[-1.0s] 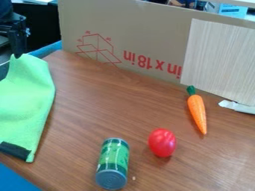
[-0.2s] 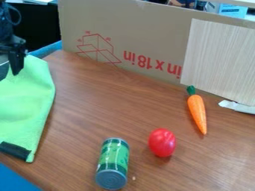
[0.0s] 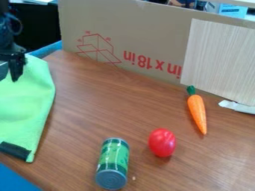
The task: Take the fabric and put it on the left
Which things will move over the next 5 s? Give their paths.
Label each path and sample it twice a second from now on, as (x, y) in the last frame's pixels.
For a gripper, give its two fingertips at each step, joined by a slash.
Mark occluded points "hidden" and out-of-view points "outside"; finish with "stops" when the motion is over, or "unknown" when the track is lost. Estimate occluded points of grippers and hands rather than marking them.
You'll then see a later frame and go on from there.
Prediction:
black robot gripper: (15, 82)/(0, 80) (5, 92)/(0, 88) (0, 101)/(0, 95) (0, 102)/(0, 96) (0, 104)/(0, 97) outside outside outside outside (0, 106)/(0, 105) (0, 99)/(0, 98)

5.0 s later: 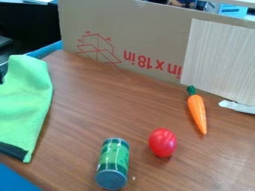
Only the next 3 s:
green cloth: (16, 108) (17, 110) (24, 111) (38, 111) (53, 112) (57, 112) (60, 112)
black robot gripper: (0, 99)/(0, 98) (15, 86)/(12, 86) (40, 77)/(35, 76) (78, 73)/(73, 72) (116, 69)/(112, 68) (126, 75)/(113, 74) (133, 79)/(113, 78)

